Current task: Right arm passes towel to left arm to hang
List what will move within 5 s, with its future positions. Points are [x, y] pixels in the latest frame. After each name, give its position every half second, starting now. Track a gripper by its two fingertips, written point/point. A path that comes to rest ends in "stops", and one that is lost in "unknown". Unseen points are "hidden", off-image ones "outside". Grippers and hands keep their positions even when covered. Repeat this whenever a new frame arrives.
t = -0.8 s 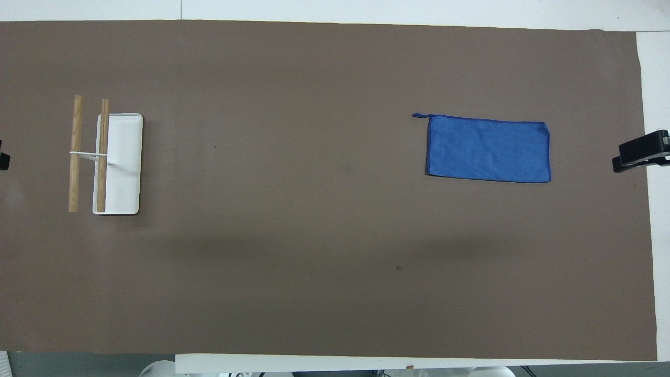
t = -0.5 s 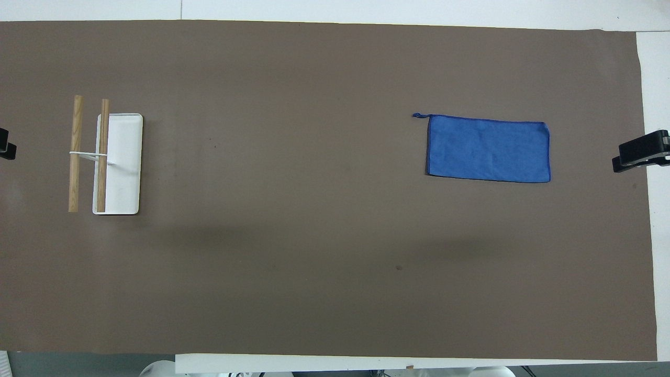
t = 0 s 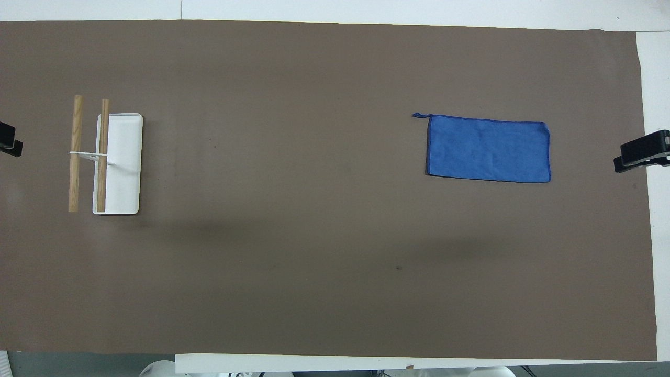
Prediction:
blue towel: [488, 149] [488, 149] [488, 149] [488, 149] [488, 149] [488, 149] [486, 151] [449, 137] [372, 146] [307, 154] [265, 160]
robot's left gripper: [7, 148]/outside [6, 150]/outside [6, 150]/outside [6, 151]/outside [6, 151]/outside [6, 151]/outside [7, 154]/outside outside [41, 159]/outside [155, 137]/[123, 175] [220, 136]/[201, 179]
robot's right gripper: outside/[619, 166] [587, 130]/[536, 129] [517, 141]/[478, 139] [509, 155]/[475, 153] [503, 161]/[471, 160] [497, 163]/[473, 162] [485, 162]/[483, 162] [462, 142]/[460, 142] [379, 133]/[377, 131] [303, 139]/[301, 136] [273, 147]/[272, 145]

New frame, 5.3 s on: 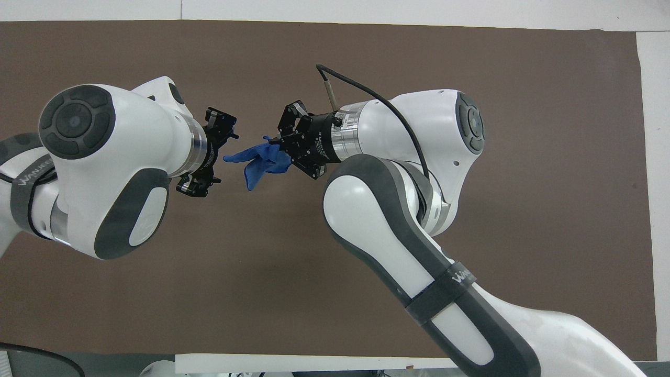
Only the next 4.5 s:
blue towel: [265, 160] [264, 161] [243, 166] [216, 173] [148, 149] [104, 142] [84, 141] [90, 143] [92, 148] [102, 147]
robot's left gripper: [228, 137]/[212, 177] [235, 145]/[229, 159] [230, 153]/[230, 154] [193, 155]/[193, 156] [97, 135]/[97, 135] [36, 121]/[35, 122] outside [8, 139]/[7, 140] [4, 155]/[0, 161] [26, 140]/outside
robot's right gripper: [274, 146]/[273, 144] [273, 148]/[272, 145] [272, 146]/[271, 143] [315, 145]/[294, 116] [490, 117]/[453, 101] [653, 138]/[594, 128] outside/[636, 145] outside/[635, 153] outside/[650, 157] outside/[644, 158]

